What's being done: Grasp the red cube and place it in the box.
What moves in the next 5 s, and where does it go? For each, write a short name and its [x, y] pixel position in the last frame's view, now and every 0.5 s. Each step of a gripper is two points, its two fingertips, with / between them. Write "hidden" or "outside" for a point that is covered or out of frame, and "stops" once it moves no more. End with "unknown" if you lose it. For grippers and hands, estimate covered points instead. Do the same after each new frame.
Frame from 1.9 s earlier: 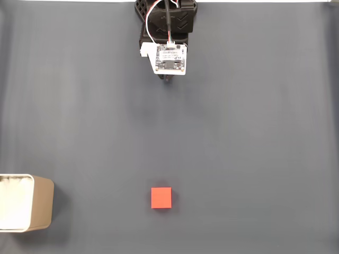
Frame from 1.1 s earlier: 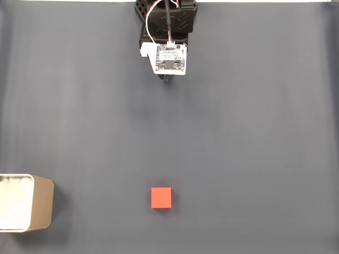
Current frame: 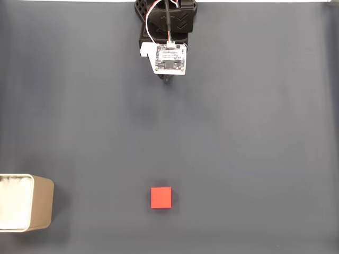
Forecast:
black robot gripper: [162, 79]/[167, 81] [163, 87]/[169, 89] [164, 98]/[172, 98] [165, 118]/[173, 118] [165, 137]/[173, 138] [165, 147]/[175, 149] [162, 154]/[177, 156] [157, 165]/[185, 169] [153, 174]/[190, 180] [150, 182]/[193, 188] [149, 188]/[194, 194]

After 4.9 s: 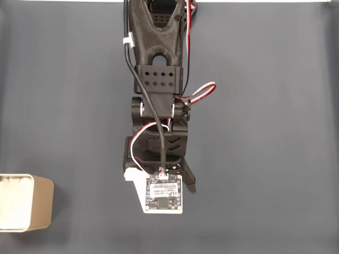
red cube: hidden hidden hidden [161, 197] [161, 197] [160, 197] [160, 197] [158, 195] [151, 194] hidden [109, 204]
black robot gripper: [149, 187]/[194, 193] [149, 193]/[194, 198] [149, 195]/[194, 200] [149, 198]/[193, 202] [149, 199]/[188, 204] [150, 200]/[177, 203] [150, 200]/[170, 202] [148, 198]/[169, 200] [140, 197]/[163, 199] [126, 200]/[151, 204] [96, 208]/[126, 214]

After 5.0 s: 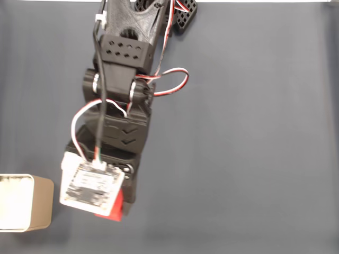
red cube: [109, 204] [71, 206] [36, 207] [13, 203] [2, 200] hidden hidden hidden [5, 201] [16, 203] [16, 203]
black robot gripper: [96, 208]/[126, 214] [58, 208]/[88, 218] [22, 207]/[53, 220] [5, 204]/[27, 219] [0, 199]/[10, 215] [0, 196]/[2, 214] [0, 198]/[0, 216] [0, 198]/[8, 219] [0, 198]/[24, 222] [0, 197]/[54, 223] [2, 197]/[52, 221]

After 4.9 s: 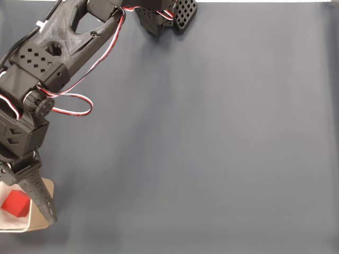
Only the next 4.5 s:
black robot gripper: [0, 197]/[54, 223] [8, 198]/[45, 215] [17, 200]/[35, 207] [115, 184]/[123, 187] [158, 124]/[166, 126] [164, 95]/[170, 96] [164, 81]/[169, 83] stops

